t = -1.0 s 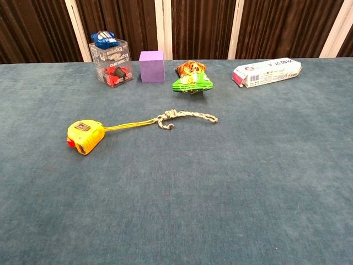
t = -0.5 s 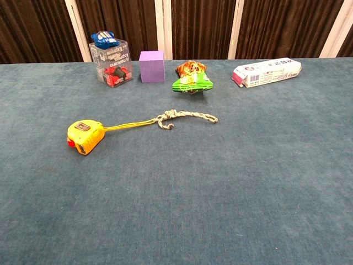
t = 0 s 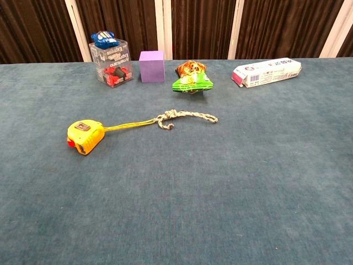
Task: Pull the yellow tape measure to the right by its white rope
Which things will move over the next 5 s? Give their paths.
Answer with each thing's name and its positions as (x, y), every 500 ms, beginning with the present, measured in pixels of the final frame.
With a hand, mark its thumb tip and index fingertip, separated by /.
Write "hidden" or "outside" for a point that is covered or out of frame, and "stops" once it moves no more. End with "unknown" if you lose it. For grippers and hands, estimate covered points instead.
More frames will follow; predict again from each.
yellow tape measure: (86, 136) (86, 136) (86, 136) (86, 136) (86, 136) (86, 136) (86, 136) (86, 136) (87, 136) (98, 135) (141, 132)
white knotted rope: (183, 116) (183, 116) (183, 116) (183, 116) (183, 116) (183, 116) (183, 116) (183, 116) (185, 115) (199, 108) (242, 95)
five-fingered robot hand: outside (263, 96)/(258, 76) (251, 105)/(248, 88) (231, 118)/(231, 104) (218, 122)/(219, 111) (211, 124)/(213, 115) (209, 122)/(211, 117) (208, 120)/(212, 117) (212, 115)/(215, 112) (231, 99)/(234, 97) (277, 81)/(281, 78)

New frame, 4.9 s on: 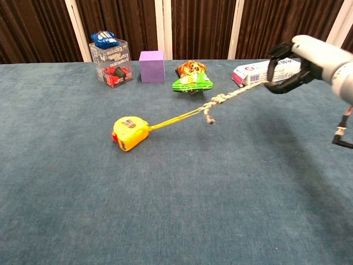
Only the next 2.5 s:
yellow tape measure: (131, 132) (182, 131) (249, 129) (292, 127) (319, 126) (321, 126)
white knotted rope: (231, 97) (286, 89) (344, 82) hidden hidden hidden
five-fingered robot hand: (265, 84)/(269, 81) (323, 71)/(327, 67) outside outside outside outside

